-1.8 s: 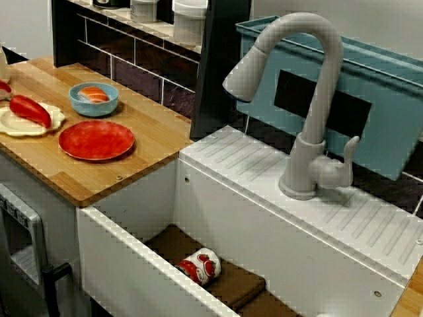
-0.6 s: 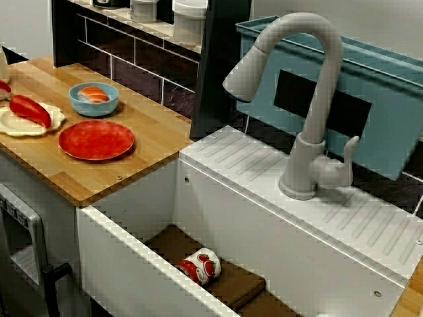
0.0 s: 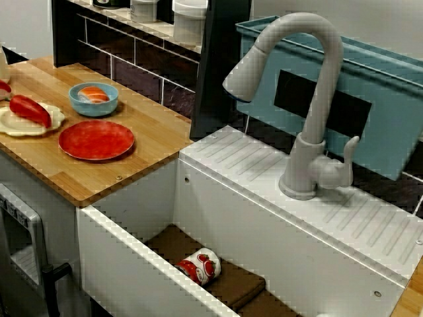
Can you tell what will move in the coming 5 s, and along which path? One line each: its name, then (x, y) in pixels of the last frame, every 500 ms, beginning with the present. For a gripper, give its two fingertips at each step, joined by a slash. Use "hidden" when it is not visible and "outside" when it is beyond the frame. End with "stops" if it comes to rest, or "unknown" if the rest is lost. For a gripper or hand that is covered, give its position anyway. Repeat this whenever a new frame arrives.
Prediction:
black robot gripper: outside outside (0, 68)/(0, 61) (0, 73)/(8, 66) (0, 80)/(32, 73) (1, 88)/(35, 80) (3, 95)/(38, 87) (3, 102)/(38, 95) (3, 102)/(38, 96) (5, 98)/(40, 91) (10, 99)/(42, 92)

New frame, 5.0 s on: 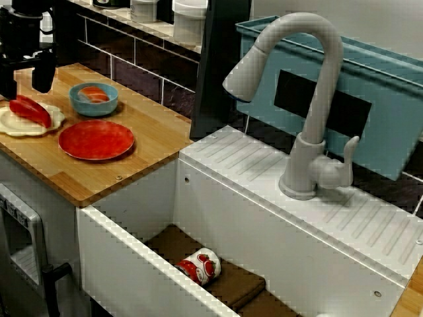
red chili pepper: (30, 110) (30, 110) (30, 110) (30, 110) (31, 112) (29, 111) (37, 108) (59, 115) (78, 123) (91, 133) (93, 137)
black robot gripper: (10, 99)/(42, 92) (14, 106)/(44, 98) (16, 111)/(44, 101) (15, 117)/(43, 107) (17, 118)/(38, 110) (15, 117)/(37, 109) (23, 114)/(46, 107) (45, 120)/(69, 113) (64, 127)/(89, 120) (77, 136)/(102, 128) (73, 141)/(106, 133)

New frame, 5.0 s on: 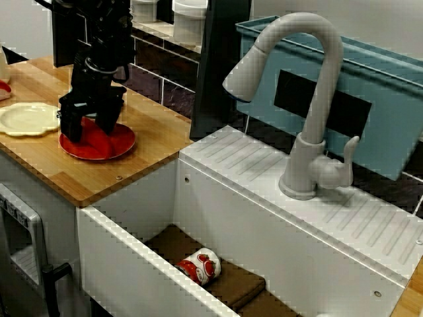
blue bowl: (94, 99) (94, 99) (94, 99) (94, 99) (94, 99) (94, 99) (94, 99) (95, 99) (96, 98) (90, 98) (84, 98)
black robot gripper: (73, 141)/(106, 133) (62, 128)/(93, 121) (53, 117)/(85, 110) (44, 106)/(76, 100) (41, 100)/(73, 93) (47, 100)/(77, 93) (53, 100)/(81, 92) (57, 102)/(83, 93) (58, 104)/(83, 95) (50, 111)/(78, 100) (44, 118)/(73, 101)

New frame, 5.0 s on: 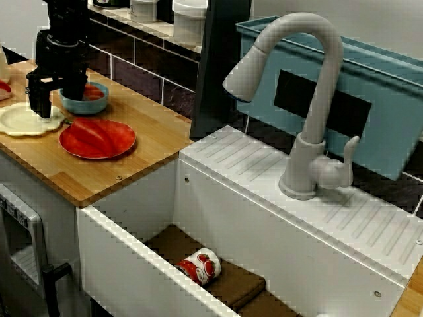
blue bowl: (84, 98) (75, 98) (73, 97) (70, 93) (65, 89) (74, 94) (73, 91) (78, 91) (83, 95) (89, 100) (97, 103)
salmon sushi piece: (89, 94) (80, 94) (77, 92) (74, 87) (69, 83) (77, 90) (77, 88) (81, 89) (86, 95) (90, 102) (98, 106)
black robot gripper: (44, 118)/(73, 101) (51, 111)/(63, 103) (53, 107)/(61, 101) (48, 101)/(56, 96) (41, 96)/(50, 91) (46, 101)/(56, 96) (44, 97)/(55, 94) (47, 97)/(58, 94) (51, 102)/(62, 100) (54, 107)/(66, 106) (61, 110)/(73, 109)

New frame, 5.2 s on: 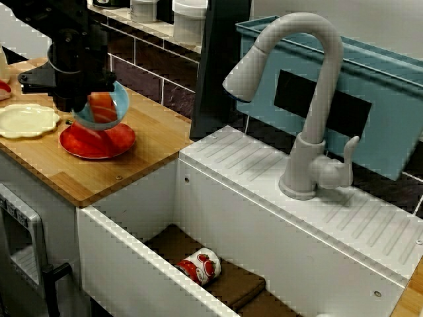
blue bowl: (100, 104) (117, 111) (131, 127) (146, 142) (156, 172) (165, 206) (174, 240) stops
salmon sushi piece: (102, 107) (118, 114) (132, 129) (146, 144) (157, 174) (166, 206) (176, 239) stops
black robot gripper: (64, 111)/(77, 110) (81, 118)/(93, 117) (94, 132)/(107, 132) (108, 146)/(121, 147) (100, 142)/(123, 143) (88, 134)/(123, 134) (75, 125)/(123, 125) (77, 121)/(120, 117) (78, 117)/(117, 109) (80, 113)/(114, 100) (77, 124)/(111, 110)

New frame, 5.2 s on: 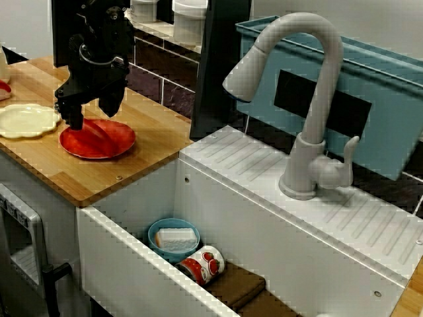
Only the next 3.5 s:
red chili pepper: (92, 136) (92, 136) (92, 136) (91, 138) (86, 137) (80, 126) (69, 99) (51, 83)
black robot gripper: (76, 129)/(110, 116) (70, 138)/(104, 124) (69, 145)/(103, 131) (72, 148)/(102, 136) (74, 143)/(97, 134) (67, 132)/(91, 123) (58, 107)/(82, 101) (39, 91)/(63, 85)

